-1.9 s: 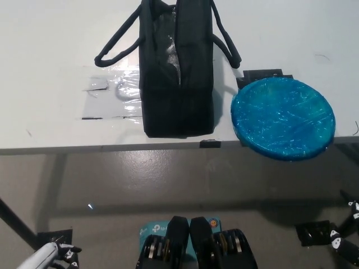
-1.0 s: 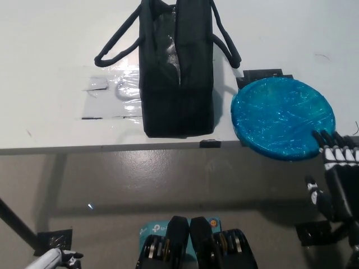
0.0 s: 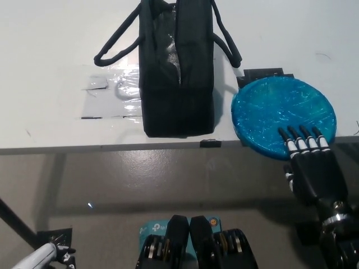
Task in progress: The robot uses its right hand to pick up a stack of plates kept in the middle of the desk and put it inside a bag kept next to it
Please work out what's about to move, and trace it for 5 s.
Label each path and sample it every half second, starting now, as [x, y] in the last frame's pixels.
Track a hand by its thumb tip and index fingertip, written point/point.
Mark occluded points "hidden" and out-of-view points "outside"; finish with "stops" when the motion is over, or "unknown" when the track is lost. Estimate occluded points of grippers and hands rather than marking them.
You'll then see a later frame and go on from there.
blue plastic-wrapped plate stack: [284, 118] [282, 107] [282, 99] [288, 95] [288, 95] [294, 88] [315, 72] [321, 64] [321, 39] [317, 7] [278, 11]
left robot hand: [76, 251]/[72, 268] [75, 247]/[71, 266] [75, 245]/[69, 265] [75, 246]/[69, 266] [74, 246]/[69, 266] [75, 247]/[69, 266] [75, 251]/[70, 268] [71, 251]/[67, 268] [70, 251]/[66, 268] [70, 256]/[67, 268] [70, 261]/[66, 268]
right robot hand: [287, 165]/[280, 129] [289, 151]/[282, 121] [289, 139]/[283, 112] [283, 127]/[282, 109] [279, 125]/[280, 111] [288, 114]/[291, 100] [321, 83]/[322, 72] [339, 58]/[338, 51] [341, 20]/[343, 17] outside outside

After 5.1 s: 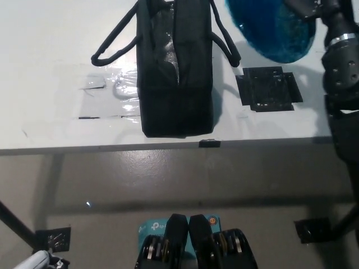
blue plastic-wrapped plate stack: [270, 12] [265, 0] hidden [203, 0] [197, 0] [180, 2] [170, 9] [173, 23] [180, 30] [168, 26] [138, 21]
black fabric bag: [177, 64] [177, 64] [177, 64] [177, 64] [177, 64] [178, 65] [176, 66] [172, 69] [173, 69] [170, 66] [159, 68]
left robot hand: [70, 262]/[66, 268] [73, 266]/[68, 268] [63, 268]/[61, 268] outside outside outside outside outside outside outside outside
right robot hand: outside outside outside outside outside outside outside [190, 1]/[200, 0] [205, 4]/[213, 1] [181, 2]/[191, 0] [132, 0]/[144, 0]

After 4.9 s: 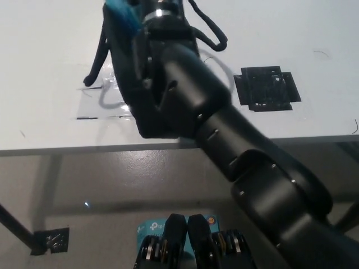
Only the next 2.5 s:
blue plastic-wrapped plate stack: [137, 20] [142, 22] [167, 28] [162, 38] [167, 43] [169, 44]
black fabric bag: [156, 68] [167, 67] [176, 66] [173, 67] [175, 66] [176, 66]
right robot hand: [133, 0]/[144, 0] [128, 2]/[146, 0] [169, 10]/[175, 0] [151, 27]/[163, 3] [190, 6]/[205, 1] [240, 4]/[263, 0]

